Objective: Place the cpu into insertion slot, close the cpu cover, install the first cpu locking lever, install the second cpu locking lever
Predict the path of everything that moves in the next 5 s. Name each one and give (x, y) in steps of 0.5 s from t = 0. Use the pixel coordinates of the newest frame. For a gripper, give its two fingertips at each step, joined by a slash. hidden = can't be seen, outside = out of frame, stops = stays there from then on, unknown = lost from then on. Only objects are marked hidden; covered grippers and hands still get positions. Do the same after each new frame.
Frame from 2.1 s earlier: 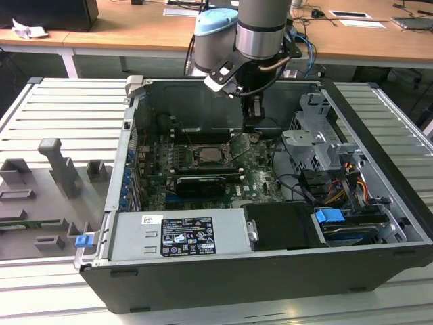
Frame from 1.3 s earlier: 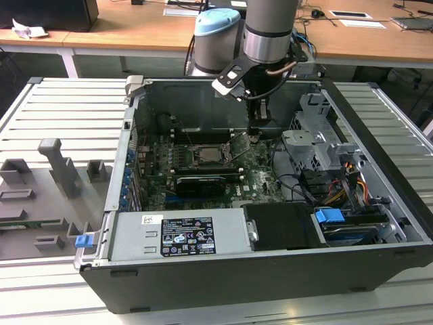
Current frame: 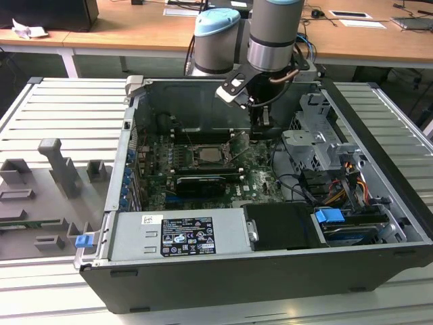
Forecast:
metal CPU socket cover: (238, 146) (238, 146) (237, 146) (237, 145) (236, 145) (236, 145) (236, 144) (235, 144) (233, 143) (229, 142) (225, 142)
gripper: (254, 141)/(254, 141) (253, 141)/(253, 141) (253, 142)/(253, 141) (252, 142)/(252, 142) (251, 142)/(251, 142) (250, 142)/(250, 142) (250, 143)/(249, 142) (248, 143)/(248, 142) (244, 143)/(244, 143) (239, 143)/(239, 143) (231, 143)/(231, 143)

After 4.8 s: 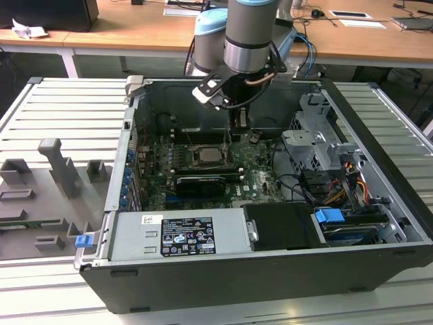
metal CPU socket cover: (227, 142) (223, 142) (219, 143) (215, 147) (212, 150) (211, 152) stops
gripper: (233, 143)/(233, 143) (228, 145)/(228, 145) (225, 147)/(224, 147) (215, 148)/(215, 148) (209, 150)/(209, 149) (205, 152)/(205, 152) (203, 155)/(203, 155) (204, 156)/(204, 156) (210, 156)/(210, 156) (207, 155)/(207, 155) (204, 156)/(204, 156)

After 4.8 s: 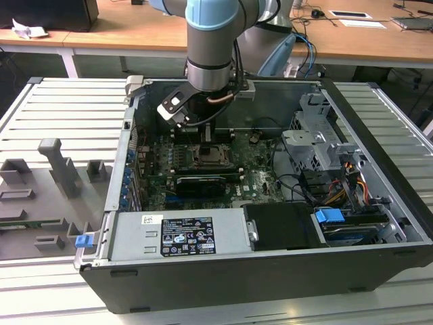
gripper: (204, 155)/(204, 155) (205, 157)/(205, 157) (207, 154)/(207, 154) (208, 152)/(208, 152) (209, 152)/(209, 152) (210, 151)/(210, 151) (210, 147)/(210, 147) (210, 145)/(210, 145) stops

